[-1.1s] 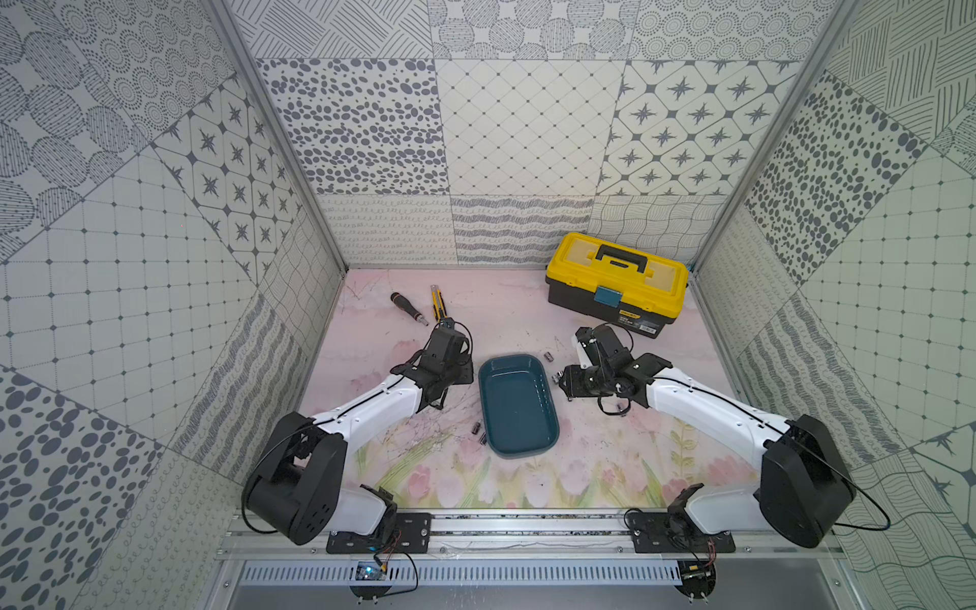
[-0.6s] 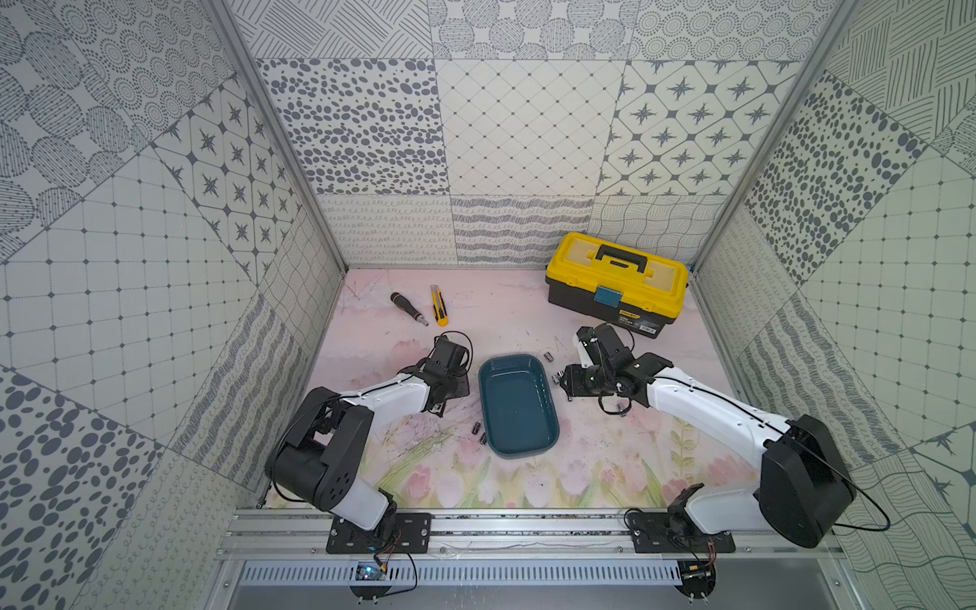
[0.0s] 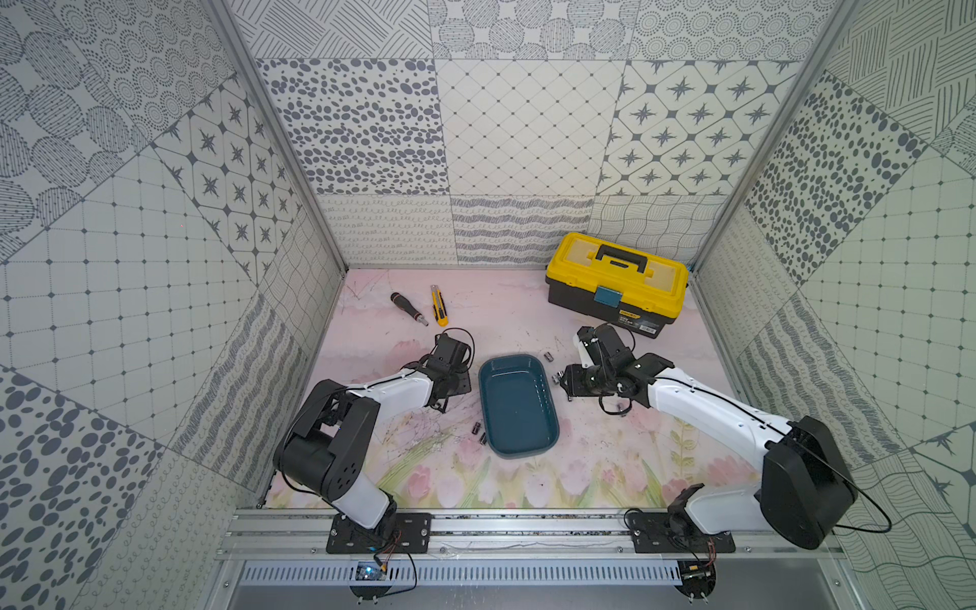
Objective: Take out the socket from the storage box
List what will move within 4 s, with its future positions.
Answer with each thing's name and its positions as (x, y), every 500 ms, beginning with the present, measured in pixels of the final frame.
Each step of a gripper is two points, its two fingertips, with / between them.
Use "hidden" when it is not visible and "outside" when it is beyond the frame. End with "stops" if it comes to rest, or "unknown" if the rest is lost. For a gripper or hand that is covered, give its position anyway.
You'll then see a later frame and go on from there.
robot's left gripper: (452, 378)/(463, 376) (449, 373)/(465, 370) (428, 340)/(458, 332) (389, 355)/(426, 345) (375, 380)/(412, 370) (390, 373)/(425, 369) (394, 358)/(428, 354) (393, 357)/(428, 354) unknown
robot's right gripper: (561, 382)/(576, 383) (563, 382)/(578, 382) (586, 359)/(610, 362) (637, 354)/(673, 363) (642, 356)/(677, 365) (641, 344)/(676, 351) (618, 345)/(651, 345) (619, 343)/(652, 343) unknown

